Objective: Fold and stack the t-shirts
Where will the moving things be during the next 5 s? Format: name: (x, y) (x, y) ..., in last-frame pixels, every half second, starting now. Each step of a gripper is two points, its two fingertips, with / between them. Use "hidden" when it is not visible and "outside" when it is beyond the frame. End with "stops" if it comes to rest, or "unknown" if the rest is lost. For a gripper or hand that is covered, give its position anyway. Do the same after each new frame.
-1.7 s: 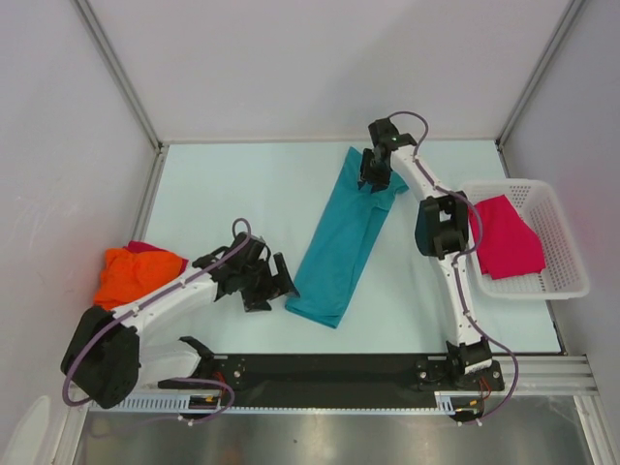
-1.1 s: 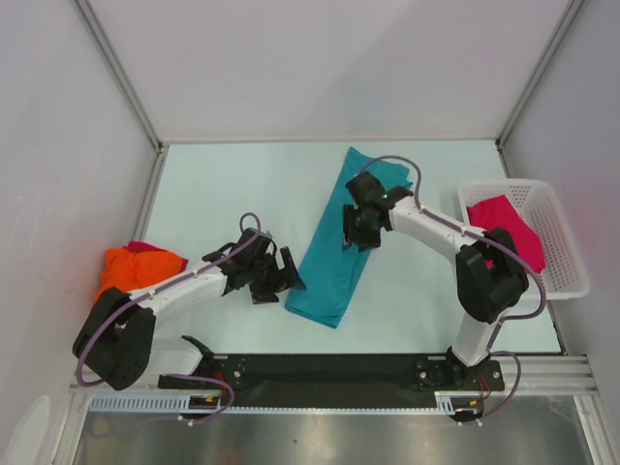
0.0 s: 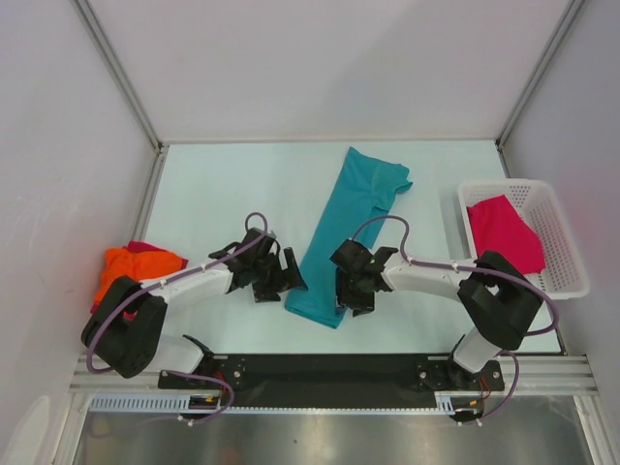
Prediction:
teal t-shirt: (347, 235) (347, 235) (346, 236) (344, 240) (343, 239) (347, 225) stops
robot's left gripper: (280, 297)/(306, 287) (283, 296)/(308, 288) (300, 294)/(303, 292) (295, 299)/(295, 299) (300, 296)/(300, 296) (332, 247)/(332, 247) (321, 243)/(322, 242) (317, 247)/(323, 244) (308, 247)/(322, 239) (299, 254)/(313, 247) (294, 264)/(308, 257)
robot's right gripper: (337, 312)/(352, 313) (320, 309)/(335, 311) (325, 310)/(331, 311) (331, 313)/(331, 313) (338, 304)/(338, 304) (352, 266)/(352, 266) (357, 252)/(357, 252) (360, 251)/(360, 251) (357, 246)/(366, 247) (362, 225)/(372, 226) (338, 249)/(348, 249)

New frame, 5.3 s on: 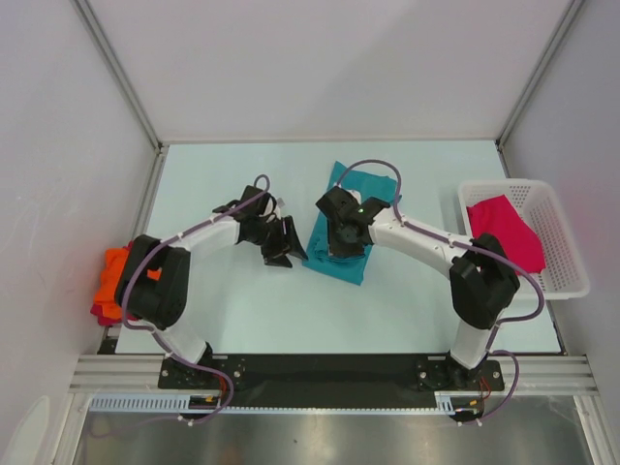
robot's right gripper: (334, 255)/(344, 255) (334, 266)/(343, 266) (338, 269)/(346, 269) (339, 255)/(347, 255) (343, 238)/(351, 238) (349, 219)/(357, 219) (356, 192)/(364, 192) (360, 241)/(373, 242) (350, 271)/(363, 272) (353, 272)/(367, 273) (355, 272)/(369, 274)

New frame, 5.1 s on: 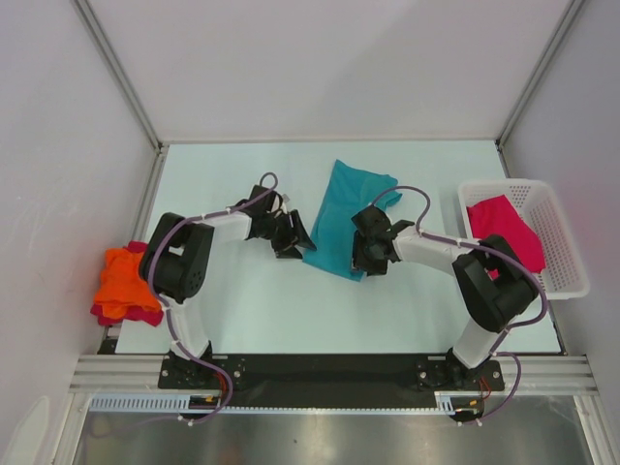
teal t-shirt: (349, 220) (348, 221) (346, 234) (341, 252) (346, 245) stops
robot's left gripper: (303, 256)/(316, 249) (315, 259)/(317, 258) (307, 268)/(307, 268) (303, 265)/(303, 265) (327, 228)/(327, 228) (330, 228)/(332, 227) (313, 225)/(329, 217) (302, 243)/(318, 235) (299, 246)/(315, 238) stops
robot's right gripper: (353, 271)/(367, 273) (350, 268)/(356, 269) (349, 279)/(349, 279) (351, 285)/(351, 285) (367, 254)/(367, 254) (372, 247)/(378, 248) (373, 232)/(382, 233) (347, 248)/(356, 248) (356, 243)/(363, 244) (360, 214)/(367, 214) (365, 220)/(373, 220)

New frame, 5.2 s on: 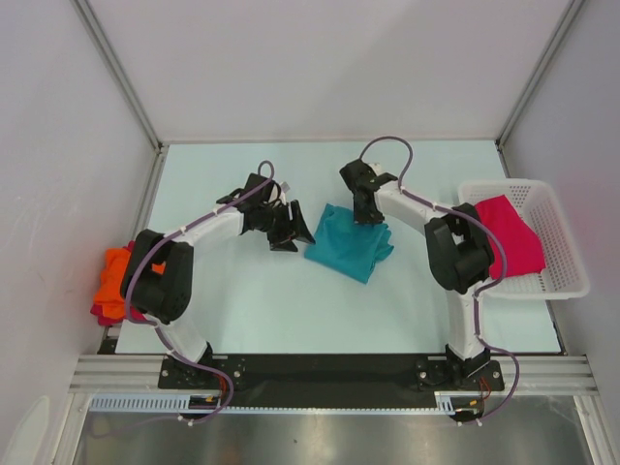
teal t-shirt: (349, 242) (349, 242) (349, 242) (354, 242) (366, 243) (360, 243) (337, 236) (314, 229) (310, 235) stops
robot's left gripper: (298, 249)/(314, 242) (295, 250)/(314, 242) (303, 252)/(321, 243) (318, 248)/(331, 237) (346, 264)/(346, 264) (338, 253)/(338, 253) (300, 220)/(300, 220) (297, 235)/(297, 235) (288, 259)/(299, 249) (279, 271)/(298, 253) (288, 264)/(303, 245)
robot's right gripper: (365, 222)/(373, 222) (370, 197)/(379, 197) (386, 208)/(398, 208) (387, 224)/(398, 224) (388, 227)/(400, 227) (408, 216)/(420, 218) (405, 227)/(417, 228) (401, 225)/(413, 227) (396, 230)/(408, 231) stops

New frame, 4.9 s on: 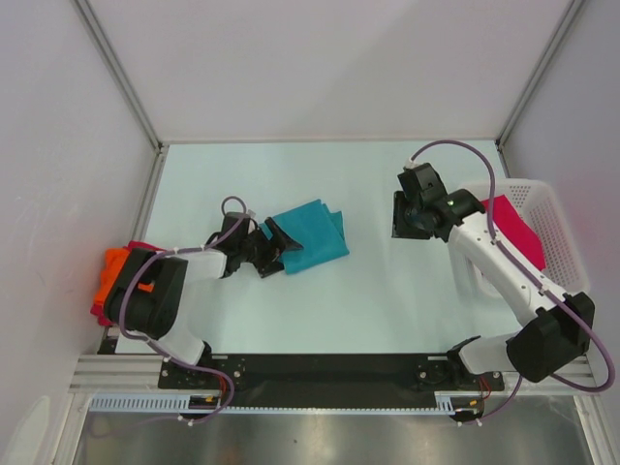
teal t-shirt: (309, 235) (315, 229) (320, 220) (312, 203) (250, 206) (186, 235) (179, 248) (162, 230) (145, 206) (148, 242) (137, 225)
robot's left gripper: (285, 267)/(301, 248) (301, 255)/(313, 236) (307, 245)/(317, 229) (310, 219)/(310, 219) (219, 182)/(219, 182) (189, 227)/(189, 227) (185, 232)/(185, 232) (151, 216)/(151, 216) (136, 184)/(136, 184) (139, 234)/(139, 234) (129, 205)/(129, 205)
robot's right gripper: (396, 233)/(407, 234) (395, 228)/(407, 229) (401, 211)/(413, 212) (416, 225)/(427, 226) (406, 244)/(416, 244) (402, 247)/(412, 246) (363, 263)/(370, 263) (347, 253)/(354, 252) (346, 248)/(352, 248) (359, 256)/(365, 255) (357, 258)/(364, 257)

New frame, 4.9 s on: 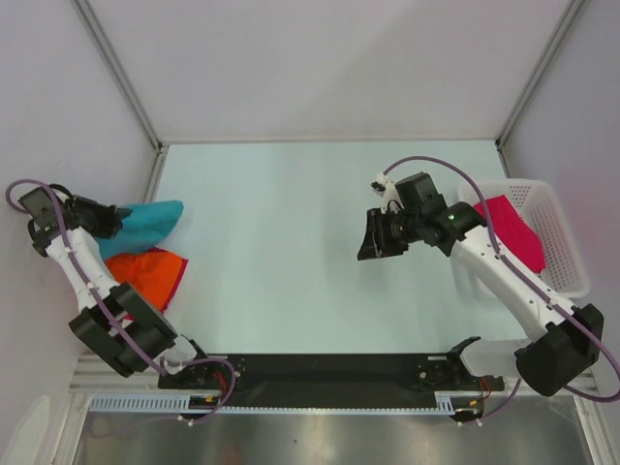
teal t-shirt: (139, 227) (131, 218) (143, 230) (166, 253) (159, 265) (163, 274) stops
robot's left gripper: (130, 212)/(130, 212) (124, 196)/(124, 196) (135, 213)/(135, 213) (155, 251)/(155, 251) (142, 276)/(142, 276) (139, 306)/(159, 275) (132, 266)/(150, 234) (142, 262)/(158, 232) (123, 278)/(137, 245) (126, 288)/(139, 255) (114, 254)/(131, 222)
robot's right gripper: (359, 257)/(365, 256) (352, 256)/(358, 255) (353, 257)/(359, 256) (361, 260)/(367, 259) (368, 264)/(375, 262) (370, 263)/(376, 262) (369, 267)/(374, 265) (361, 269)/(367, 268) (360, 269)/(365, 269) (360, 271)/(365, 270) (359, 276)/(364, 276)

